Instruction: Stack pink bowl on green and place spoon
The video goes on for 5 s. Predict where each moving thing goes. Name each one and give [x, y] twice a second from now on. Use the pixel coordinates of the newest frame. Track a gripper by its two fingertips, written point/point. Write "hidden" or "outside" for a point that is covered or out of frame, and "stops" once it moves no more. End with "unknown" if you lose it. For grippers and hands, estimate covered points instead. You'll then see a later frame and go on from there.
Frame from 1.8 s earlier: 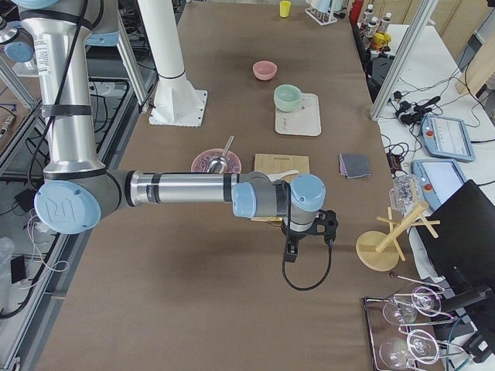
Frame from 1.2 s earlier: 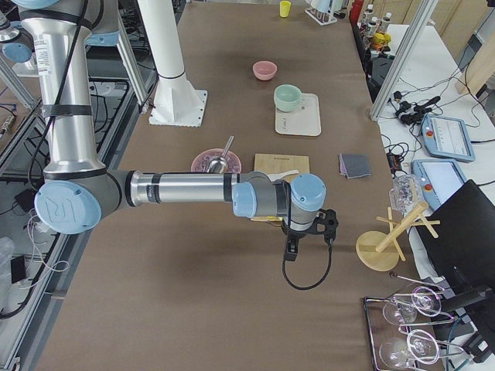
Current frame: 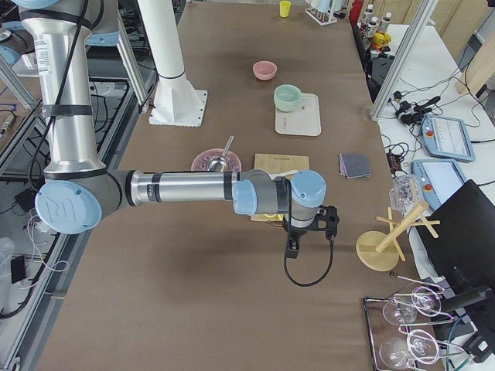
small pink bowl: [265, 70] [265, 70] [265, 70] [265, 70] [265, 70] [265, 70] [265, 70] [265, 70] [266, 68] [267, 65] [277, 51]
left gripper: outside outside outside outside outside [281, 35]/[280, 30] [268, 52]/[267, 48] [262, 61]/[261, 58] [263, 62]/[263, 59] [266, 61]/[265, 59] [274, 48]/[273, 46]
right gripper: [291, 258]/[292, 252] [291, 257]/[292, 251] [291, 256]/[292, 250] [291, 254]/[292, 248] [291, 252]/[292, 246] [291, 250]/[292, 244] [290, 249]/[292, 243] [290, 248]/[292, 242] [290, 247]/[292, 241] [291, 243]/[292, 237] [296, 217]/[298, 211]

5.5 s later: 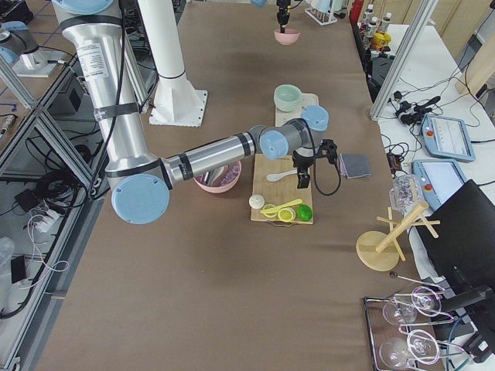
small pink bowl: [287, 36] [290, 38] [291, 39] [292, 39] [292, 39] [292, 40] [297, 52] [302, 64] [295, 78] [290, 87] [289, 89]
white spoon: [280, 175] [280, 175] [280, 175] [280, 175] [280, 174] [279, 173] [289, 164] [297, 155] [299, 152] [300, 149] [301, 146]
left gripper: [283, 33]/[282, 32] [286, 35]/[285, 34] [287, 36]/[286, 34] [287, 36]/[286, 34] [287, 36]/[287, 34] [288, 36]/[287, 35] [293, 48]/[291, 47] [296, 61]/[294, 60] [290, 75]/[287, 74] [286, 83]/[282, 82] [287, 81]/[281, 80]
right gripper: [302, 189]/[303, 182] [300, 179]/[302, 172] [298, 179]/[298, 171] [295, 179]/[295, 171] [292, 177]/[292, 171] [289, 175]/[289, 171] [299, 165]/[299, 162] [309, 157]/[309, 153] [311, 154]/[311, 151] [312, 152]/[312, 148] [313, 149]/[313, 145]

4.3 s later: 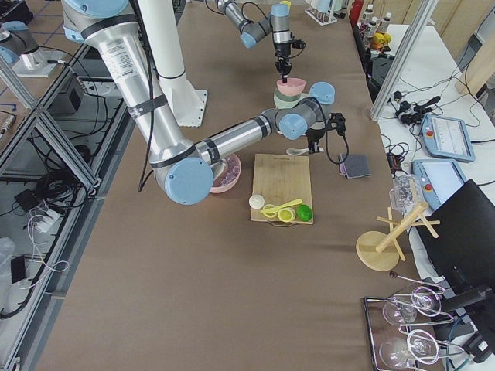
white spoon: [300, 151] [301, 148] [302, 145] [302, 128] [301, 106] [298, 96] [295, 88] hidden hidden hidden [292, 96]
left gripper: [285, 83]/[283, 83] [286, 82]/[282, 81] [287, 80]/[280, 78] [297, 60]/[288, 58] [308, 35]/[300, 34] [308, 32]/[300, 31] [308, 29]/[301, 27] [309, 23]/[303, 20] [310, 17]/[304, 14] outside outside
right gripper: [312, 153]/[312, 149] [312, 150]/[312, 146] [313, 147]/[313, 143] [313, 131]/[313, 127] [310, 110]/[310, 106] [303, 99]/[303, 95] [299, 93]/[299, 89] [306, 110]/[306, 105] [312, 127]/[313, 121] [310, 174]/[311, 167] [302, 221]/[303, 214]

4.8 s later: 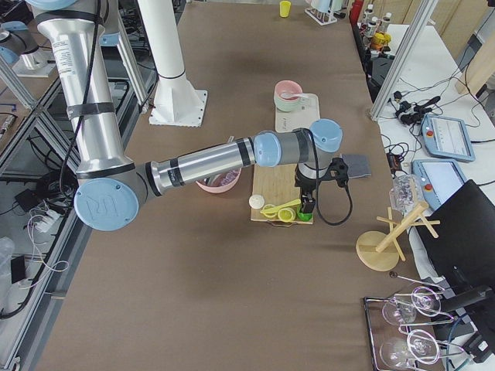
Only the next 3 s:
right gripper: [306, 216]/[307, 208] [293, 234]/[295, 227] [281, 252]/[283, 245] [276, 261]/[278, 255] stops

